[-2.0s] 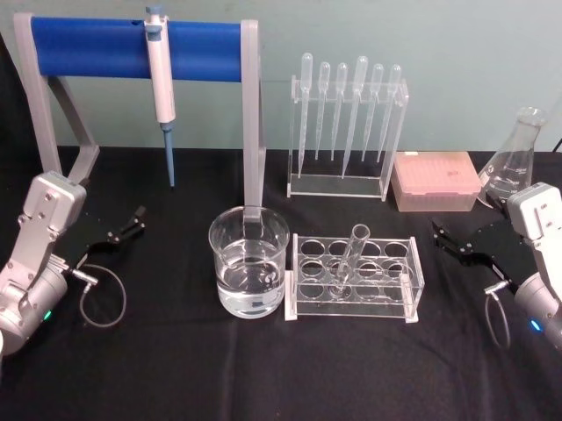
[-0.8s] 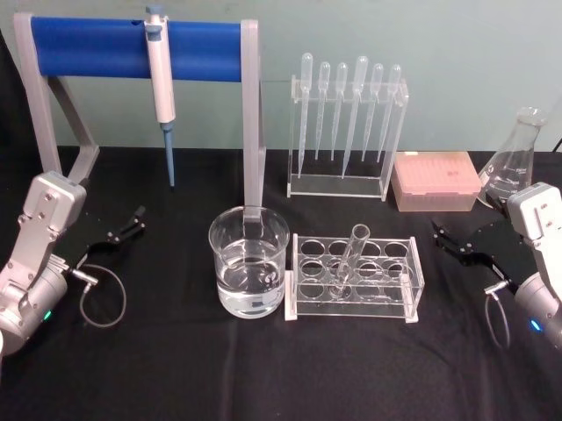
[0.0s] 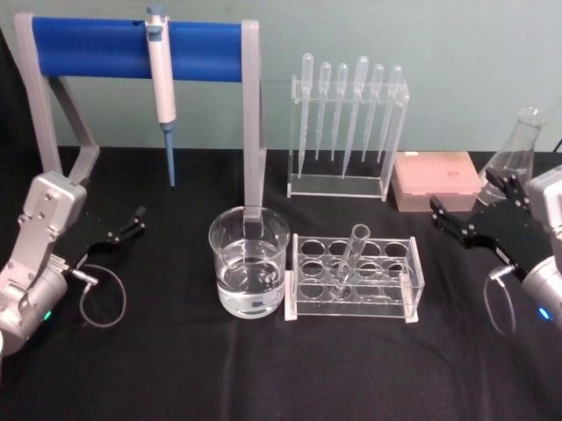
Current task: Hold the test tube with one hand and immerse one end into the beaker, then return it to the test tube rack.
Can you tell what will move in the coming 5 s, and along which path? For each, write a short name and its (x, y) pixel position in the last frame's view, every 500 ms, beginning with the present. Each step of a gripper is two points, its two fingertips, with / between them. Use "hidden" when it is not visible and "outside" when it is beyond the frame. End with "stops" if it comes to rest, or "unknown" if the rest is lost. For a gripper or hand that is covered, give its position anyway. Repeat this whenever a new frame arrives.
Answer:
glass test tube: (350, 261) (350, 261) (350, 261) (350, 261) (350, 261) (350, 261) (349, 262) (351, 258) (355, 244) (361, 218) (363, 197)
robot's right gripper: (435, 205)/(487, 177) (443, 232)/(492, 194) (409, 299)/(439, 246) (367, 296)/(393, 244) (344, 283)/(370, 231) (334, 283)/(360, 232) (339, 272)/(355, 241) (346, 262)/(353, 249) (352, 246)/(359, 233) (358, 211)/(365, 198) (367, 170)/(374, 157)

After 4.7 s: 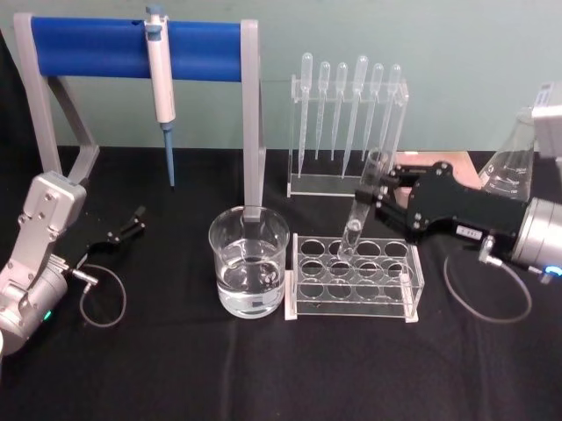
glass test tube: (363, 204) (364, 193) (365, 181) (365, 175) stops
robot's right gripper: (360, 195)/(368, 182) (365, 163)/(373, 150) stops

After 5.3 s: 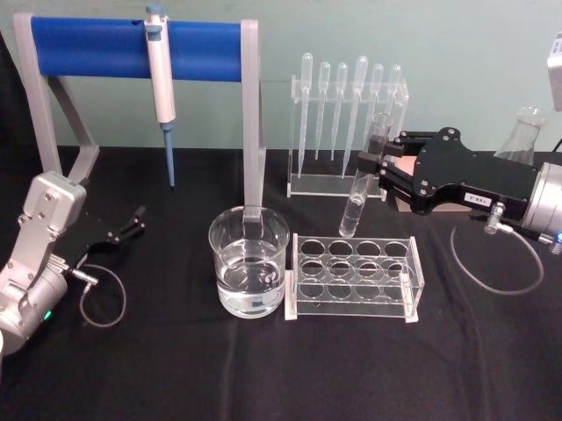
glass test tube: (365, 175) (365, 175) (363, 171) (342, 154) (290, 158) (271, 188) (256, 214) (255, 230) (255, 238) stops
robot's right gripper: (364, 164)/(371, 151) (364, 164)/(371, 151) (364, 164)/(371, 151) (346, 136)/(353, 122) (282, 143)/(289, 129) (253, 172)/(260, 160) (252, 205)/(259, 193) (250, 226)/(256, 213) (249, 233)/(256, 221) stops

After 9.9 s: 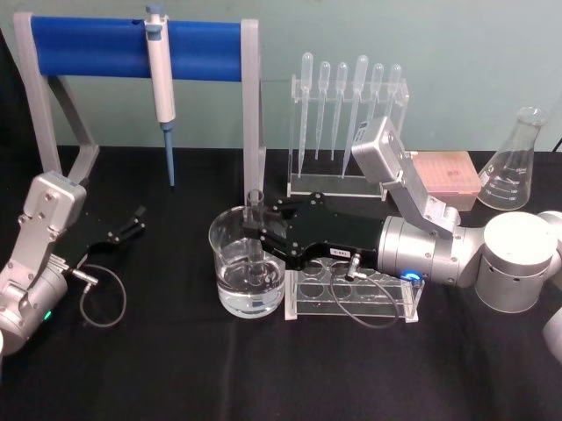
glass test tube: (255, 238) (255, 237) (258, 214) (287, 195) (331, 189) (366, 202) (368, 217) (362, 223) (355, 231) (352, 241) (352, 249)
robot's right gripper: (250, 232)/(256, 219) (250, 232)/(256, 219) (254, 201)/(261, 188) (268, 156)/(276, 142) (317, 156)/(324, 141) (370, 197)/(376, 182) (368, 216)/(374, 201) (361, 216)/(367, 202) (352, 226)/(359, 212) (349, 240)/(355, 227) (347, 245)/(353, 232)

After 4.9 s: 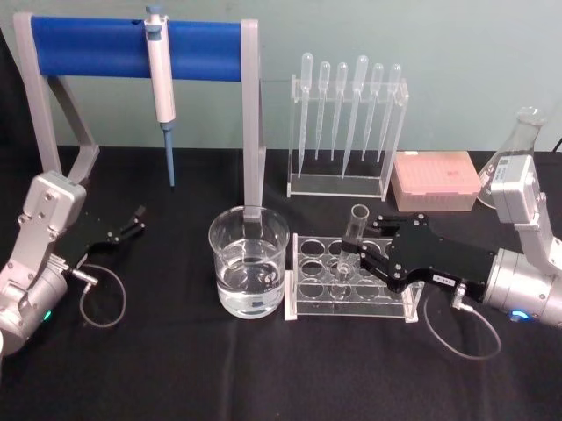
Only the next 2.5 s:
glass test tube: (351, 246) (355, 259) stops
robot's right gripper: (347, 245)/(353, 232) (342, 250)/(354, 225) (355, 215)/(386, 166) (426, 183)/(481, 157) (427, 205)/(481, 182) (430, 205)/(484, 182)

